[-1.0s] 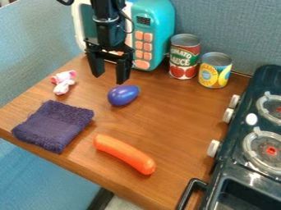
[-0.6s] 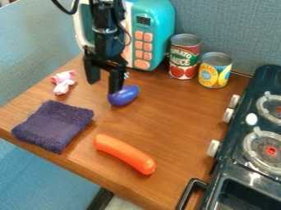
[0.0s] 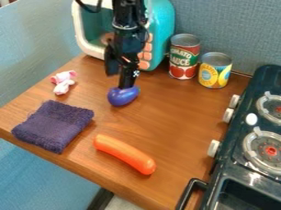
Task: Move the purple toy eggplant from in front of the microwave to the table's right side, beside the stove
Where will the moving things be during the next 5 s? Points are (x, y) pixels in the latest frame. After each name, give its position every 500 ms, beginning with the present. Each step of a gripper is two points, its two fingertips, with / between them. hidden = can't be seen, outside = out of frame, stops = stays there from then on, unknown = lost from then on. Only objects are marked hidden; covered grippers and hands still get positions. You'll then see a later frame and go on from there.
purple toy eggplant: (123, 96) (123, 96) (123, 96) (125, 95) (132, 93) (168, 101) (179, 112) (184, 120) (186, 123) (188, 124) (190, 125)
black robot gripper: (112, 75)/(125, 89) (119, 78)/(132, 92) (119, 89)/(133, 100) (122, 92)/(134, 104) (130, 91)/(142, 103) (163, 100)/(180, 110) (173, 111)/(191, 121) (177, 120)/(196, 130) (178, 123)/(198, 132) (180, 124)/(202, 134) (181, 125)/(205, 135)

